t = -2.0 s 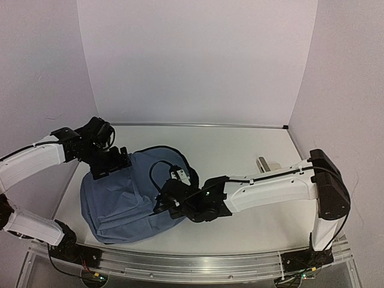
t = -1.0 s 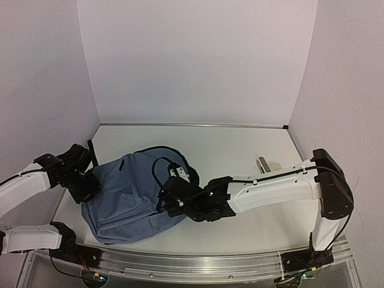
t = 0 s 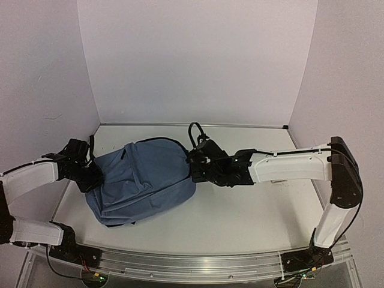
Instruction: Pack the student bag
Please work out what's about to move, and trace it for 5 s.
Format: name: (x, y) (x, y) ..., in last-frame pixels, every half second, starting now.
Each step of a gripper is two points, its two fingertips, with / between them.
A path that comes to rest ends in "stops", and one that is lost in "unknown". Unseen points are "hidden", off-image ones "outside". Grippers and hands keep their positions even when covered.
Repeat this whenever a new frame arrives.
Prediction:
blue backpack: (141, 181) (141, 179) (140, 179) (141, 180) (142, 180) (142, 181) (149, 187) (151, 190) (151, 193) stops
left gripper: (101, 183)/(97, 187) (132, 150)/(126, 158) (165, 172)/(156, 183) (175, 184)/(165, 196) (179, 188)/(170, 200) (182, 192)/(175, 205) (187, 204)/(177, 217) (184, 214)/(174, 224) (179, 223)/(168, 231) (145, 185)/(133, 193) (123, 186)/(109, 196)
right gripper: (190, 174)/(192, 178) (188, 179)/(190, 182) (190, 180)/(191, 183) (192, 178)/(194, 181) (194, 177)/(196, 180) (196, 176)/(198, 179) (207, 167)/(209, 171) (208, 163)/(210, 167) stops

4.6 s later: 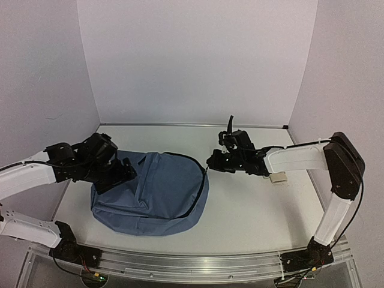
blue backpack: (151, 193) (151, 193) (151, 193) (153, 189) (163, 179) (164, 178) (164, 178) (164, 178) (164, 178) (164, 179) (163, 181)
left gripper: (137, 175)/(124, 183) (119, 188)/(105, 199) (108, 197)/(96, 206) (111, 191)/(104, 195) (129, 160)/(125, 163) (163, 157)/(153, 169) (194, 188)/(183, 198) (205, 200)/(196, 206) (204, 200)/(197, 206) (201, 202)/(194, 208) (190, 208)/(184, 214)
right gripper: (207, 163)/(208, 166) (206, 162)/(208, 166) (207, 166)/(208, 169) (207, 176)/(209, 179) (200, 184)/(204, 190) (208, 175)/(211, 181) (209, 174)/(212, 179) (212, 174)/(214, 179) (216, 171)/(218, 175) (218, 167)/(220, 171) (211, 167)/(213, 170)

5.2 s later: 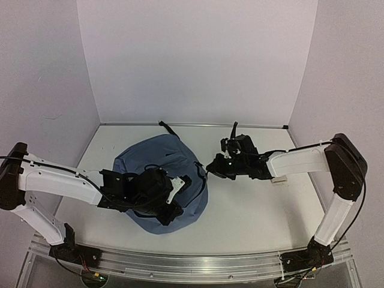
blue backpack: (162, 182) (162, 182) (160, 184) (160, 184) (159, 184) (156, 186) (156, 188) (156, 188) (159, 191) (164, 195) (164, 195)
left gripper: (183, 212)/(177, 217) (187, 216)/(176, 223) (209, 191)/(204, 201) (206, 193)/(202, 200) (198, 198)/(194, 205) (189, 204)/(184, 210) (190, 207)/(184, 213) (190, 208)/(184, 213) (198, 210)/(192, 215) (226, 197)/(215, 206) (193, 162)/(184, 171)
right gripper: (206, 168)/(208, 171) (203, 166)/(205, 170) (206, 165)/(207, 168) (206, 165)/(208, 168) (203, 167)/(205, 170) (197, 169)/(199, 172) (194, 165)/(196, 168) (191, 166)/(193, 170) (205, 149)/(210, 157) (229, 132)/(234, 144) (222, 166)/(233, 176)

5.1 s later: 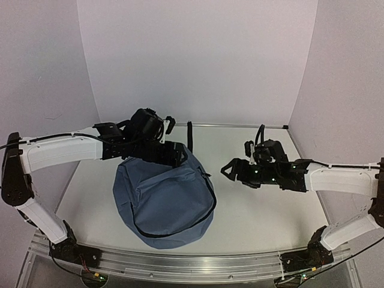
blue backpack: (164, 195) (164, 195) (165, 195) (168, 195) (194, 195) (202, 195) (202, 195) (202, 195) (200, 196) (200, 198) (201, 199)
left gripper: (187, 157)/(178, 166) (174, 174)/(166, 183) (170, 181)/(163, 188) (173, 178)/(166, 184) (209, 179)/(203, 184) (200, 154)/(192, 162) (181, 152)/(173, 158) (185, 160)/(178, 165) (182, 165)/(178, 168) (178, 175)/(175, 179) (181, 174)/(173, 179)
right gripper: (221, 171)/(233, 181) (208, 197)/(216, 201) (207, 201)/(214, 205) (210, 192)/(214, 196) (213, 153)/(216, 159) (228, 131)/(234, 141) (243, 153)/(249, 162) (251, 178)/(258, 185) (249, 182)/(254, 186) (239, 169)/(243, 173) (231, 145)/(238, 152)

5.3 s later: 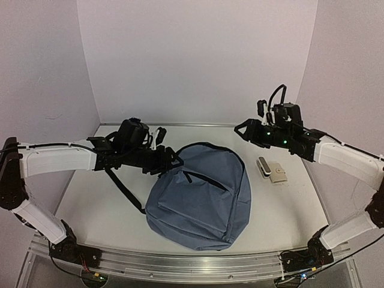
blue backpack: (201, 199) (201, 199) (201, 199) (201, 199) (201, 199) (201, 199) (200, 198) (196, 196) (192, 194) (187, 191) (185, 190)
left gripper: (184, 163)/(170, 170) (184, 161)/(170, 168) (185, 163)/(173, 170) (185, 166)/(175, 171) (183, 168)/(178, 172) (182, 169)/(178, 172) (180, 168)/(176, 171) (175, 166)/(172, 169) (169, 163)/(166, 167) (164, 161)/(160, 165) (162, 160)/(157, 164)
right gripper: (234, 128)/(246, 140) (198, 162)/(214, 172) (188, 171)/(197, 182) (184, 174)/(189, 185) (185, 174)/(188, 182) (187, 174)/(189, 180) (192, 174)/(194, 179) (199, 175)/(201, 180) (206, 176)/(208, 180) (213, 177)/(214, 181) (215, 174)/(218, 180)

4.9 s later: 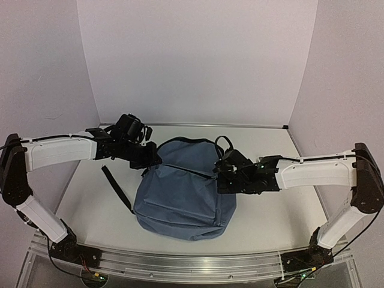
left gripper: (162, 161)/(158, 165) (161, 152)/(149, 159) (154, 169)/(137, 180) (146, 196)/(131, 207) (140, 205)/(132, 213) (139, 208)/(135, 212) (143, 190)/(139, 193) (147, 163)/(144, 168) (150, 145)/(141, 151) (161, 139)/(148, 145) (172, 137)/(163, 143)
right gripper: (216, 177)/(218, 181) (213, 164)/(218, 175) (197, 163)/(205, 175) (184, 167)/(193, 179) (184, 168)/(193, 180) (185, 170)/(192, 179) (187, 172)/(193, 180) (190, 173)/(194, 182) (194, 176)/(197, 185) stops

